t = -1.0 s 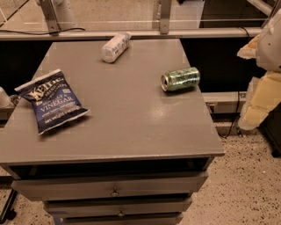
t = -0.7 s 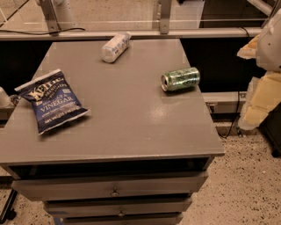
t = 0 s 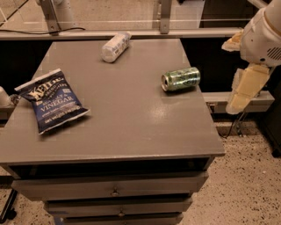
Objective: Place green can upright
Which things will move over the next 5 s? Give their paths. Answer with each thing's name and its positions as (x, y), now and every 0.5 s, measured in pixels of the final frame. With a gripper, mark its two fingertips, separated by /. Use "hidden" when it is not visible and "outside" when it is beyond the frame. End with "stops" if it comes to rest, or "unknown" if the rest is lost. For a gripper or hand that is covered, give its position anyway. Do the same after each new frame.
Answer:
green can: (180, 80) (180, 80) (180, 80) (180, 80) (180, 80) (180, 80) (181, 80) (179, 78) (173, 73) (166, 75) (160, 77)
robot gripper: (231, 111)/(223, 47) (216, 106)/(206, 48) (202, 100)/(189, 49) (190, 96)/(176, 51) (186, 96)/(170, 54) (181, 94)/(171, 65) (178, 91)/(173, 70) (176, 90)/(171, 69) (169, 84)/(165, 65) (160, 85)/(161, 65) (152, 85)/(156, 66)

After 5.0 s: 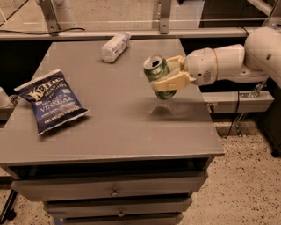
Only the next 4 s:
green can: (160, 77) (164, 82) (169, 86) (171, 91) (173, 93) stops
robot gripper: (152, 85)/(156, 66) (157, 89)/(161, 71) (161, 93)/(166, 75) (163, 97)/(168, 80) (165, 98)/(170, 83) (170, 104)/(176, 82) (182, 113)/(186, 76) (213, 100)/(222, 56) (243, 86)/(256, 36)

